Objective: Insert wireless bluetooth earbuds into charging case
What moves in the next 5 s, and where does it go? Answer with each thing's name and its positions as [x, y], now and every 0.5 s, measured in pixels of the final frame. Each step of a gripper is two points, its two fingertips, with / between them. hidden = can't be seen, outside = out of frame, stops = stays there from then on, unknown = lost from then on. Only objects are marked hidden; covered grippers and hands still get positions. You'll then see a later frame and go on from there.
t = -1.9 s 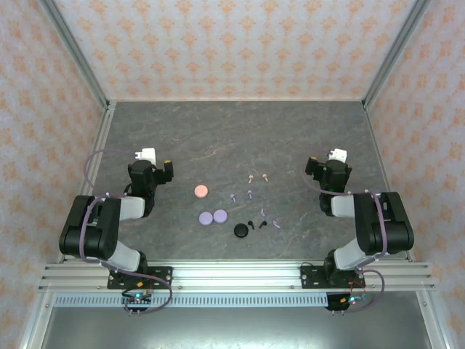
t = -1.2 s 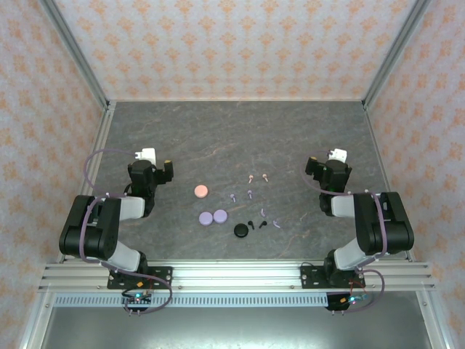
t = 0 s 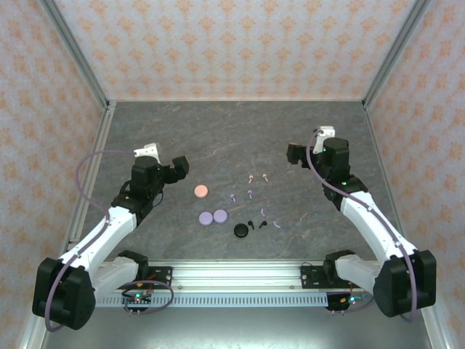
purple charging case: [220, 216] [220, 216] [220, 216] hidden hidden hidden [225, 197] hidden hidden hidden [221, 169]
robot's left gripper: [159, 161]/[184, 157] [158, 166]/[181, 160] [153, 167]/[178, 160] [149, 166]/[174, 159] [148, 169]/[173, 162] [147, 169]/[172, 163] [162, 167]/[185, 165] [194, 171]/[207, 173] [211, 171]/[219, 175] [220, 174]/[225, 176] [221, 172]/[223, 173]
robot's right gripper: [290, 150]/[316, 144] [241, 200]/[258, 182] [231, 229]/[232, 203] [224, 229]/[218, 204] [221, 226]/[217, 206] [222, 225]/[219, 212] [226, 207]/[226, 194] [226, 187]/[227, 173] [223, 185]/[224, 171] [221, 184]/[222, 170] [225, 191]/[228, 167]

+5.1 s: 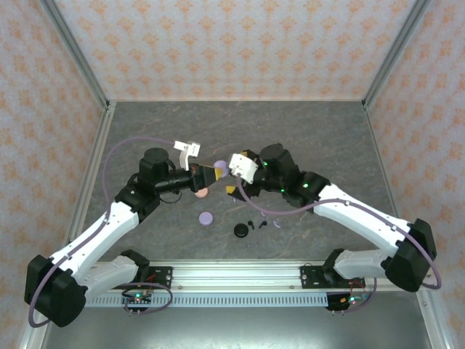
purple charging case: [221, 169] [226, 166] [243, 165] [245, 163] [241, 165] [234, 170] [227, 174] [216, 179] stops
robot's left gripper: [220, 170]/[222, 171] [224, 166]/[226, 169] [242, 165]/[243, 169] [244, 164]/[246, 167] [246, 166]/[248, 169] [247, 169]/[248, 172] [229, 175]/[231, 178] [214, 182]/[217, 186] stops
robot's right gripper: [230, 191]/[234, 164] [247, 177]/[258, 155] [245, 173]/[254, 154] [249, 168]/[258, 152] [251, 161]/[262, 147] [252, 160]/[264, 146] [261, 157]/[273, 152] [249, 192]/[258, 189] [247, 195]/[253, 192] stops

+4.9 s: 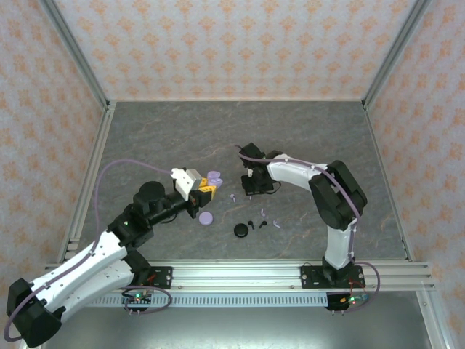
purple charging case: [214, 180] [217, 173] [222, 166] [222, 165] [222, 165] [222, 165] [222, 165] [217, 167] [204, 174] [192, 179] [190, 181]
purple earbud: [250, 196] hidden hidden hidden hidden hidden hidden hidden [206, 177] [196, 180] [194, 182]
robot's left gripper: [213, 182]/[215, 186] [216, 176]/[218, 179] [221, 169]/[223, 172] [222, 168]/[225, 171] [223, 168]/[225, 171] [223, 168]/[226, 171] [223, 168]/[226, 171] [221, 168]/[224, 171] [203, 178]/[206, 181] [189, 184]/[192, 186] [189, 186]/[192, 188]
robot's right gripper: [248, 195]/[252, 194] [243, 160]/[247, 159] [234, 155]/[237, 153] [229, 158]/[232, 156] [227, 160]/[230, 158] [227, 162]/[230, 160] [224, 166]/[230, 162] [235, 160]/[247, 153] [239, 176]/[250, 172] [228, 194]/[237, 190] [229, 200]/[235, 197]

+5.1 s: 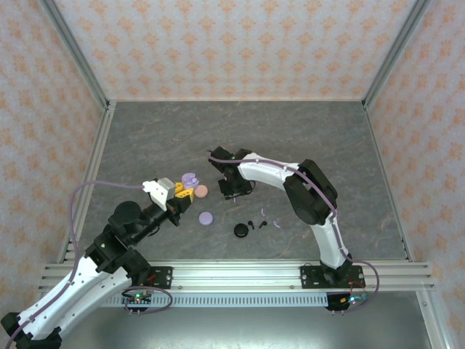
purple charging case: [190, 181] [190, 181] [203, 179] [215, 176] [217, 173] stops
purple earbud: [194, 182] [195, 182] [208, 181] [219, 179] hidden hidden hidden hidden hidden hidden hidden
purple earbud: [234, 198] [234, 198] hidden hidden hidden hidden hidden hidden [217, 175] hidden hidden
robot's left gripper: [189, 186]/[192, 188] [189, 185]/[192, 188] [203, 184]/[205, 187] [215, 179]/[217, 182] [218, 177]/[221, 180] stops
robot's right gripper: [229, 200]/[235, 197] [230, 199]/[234, 196] [232, 164]/[236, 161] [219, 171]/[222, 167] [217, 171]/[220, 167] [216, 172]/[218, 168] [215, 173]/[218, 169] [214, 177]/[217, 171] [222, 173]/[233, 157] [216, 184]/[223, 171] [220, 182]/[225, 169]

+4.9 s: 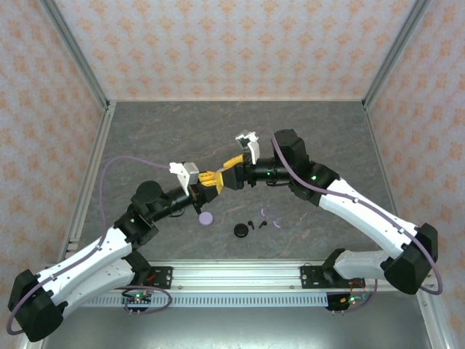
purple charging case: [220, 174] [222, 172] [222, 153] [221, 152] hidden hidden [219, 153] stops
robot's left gripper: [221, 176]/[223, 180] [220, 173]/[223, 176] [222, 153]/[225, 154] [221, 147]/[224, 147] [219, 152]/[226, 151] [213, 149]/[225, 149] [200, 143]/[215, 144] [156, 156]/[176, 149] [137, 169]/[158, 158] [139, 174]/[159, 163] [148, 174]/[165, 165]
robot's right gripper: [218, 182]/[223, 169] [230, 173]/[240, 161] [269, 161]/[286, 162] [270, 163]/[290, 166] [271, 168]/[292, 171] [272, 175]/[294, 177] [253, 189]/[275, 181] [216, 196]/[234, 184] [194, 198]/[207, 187] [196, 199]/[206, 190] [205, 199]/[213, 190]

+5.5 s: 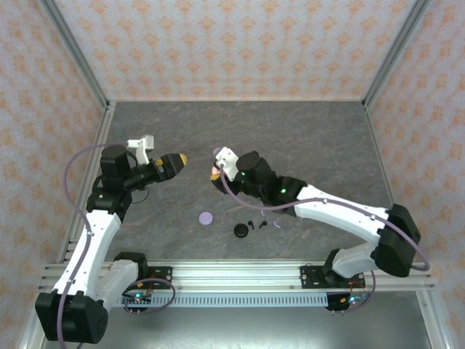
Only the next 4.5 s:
robot's left gripper: [173, 160]/[186, 158] [198, 154]/[206, 159] [218, 160]/[223, 165] [220, 165]/[223, 168] [222, 168]/[223, 169] [219, 167]/[220, 169] [219, 165]/[221, 168] [219, 165]/[221, 168] [218, 167]/[219, 170] [214, 175]/[215, 178]
robot's right gripper: [214, 180]/[221, 167] [217, 173]/[222, 158] [217, 174]/[222, 159] [218, 175]/[223, 160] [221, 185]/[231, 156] [237, 178]/[250, 152] [229, 170]/[241, 149] [227, 160]/[240, 140] [240, 152]/[254, 138] [256, 167]/[269, 162]

